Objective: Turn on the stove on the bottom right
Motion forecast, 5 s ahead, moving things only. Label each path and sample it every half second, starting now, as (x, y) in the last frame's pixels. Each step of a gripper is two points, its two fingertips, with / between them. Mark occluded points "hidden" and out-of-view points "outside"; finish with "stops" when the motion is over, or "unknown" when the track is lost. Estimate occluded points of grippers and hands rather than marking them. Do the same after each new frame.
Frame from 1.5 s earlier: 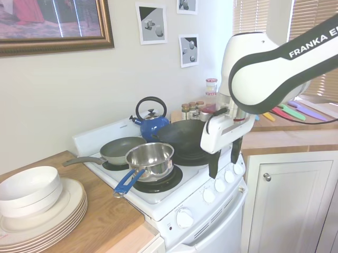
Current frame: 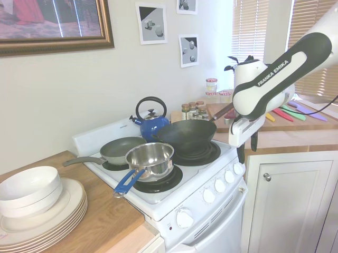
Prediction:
robot gripper: (242, 163)/(254, 151) (242, 163)/(250, 155) (243, 162)/(247, 159) (241, 164)/(245, 161) (239, 165)/(242, 163) (239, 166)/(242, 163) (236, 170)/(239, 167) (234, 170)/(239, 167) (233, 169)/(237, 166) (234, 169)/(238, 167) (234, 171)/(238, 169)

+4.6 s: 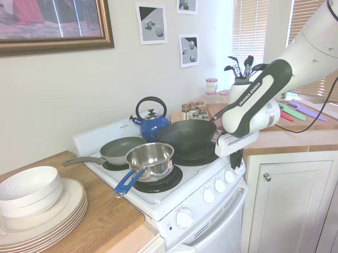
robot gripper: (234, 169)/(238, 167) (234, 171)/(238, 170) (236, 174)/(238, 173) (238, 176)/(241, 175) (238, 178)/(240, 176) (237, 179)/(239, 177) (239, 177)/(242, 174) (239, 175)/(246, 170) (238, 173)/(250, 165) (236, 174)/(253, 163) (236, 176)/(253, 163)

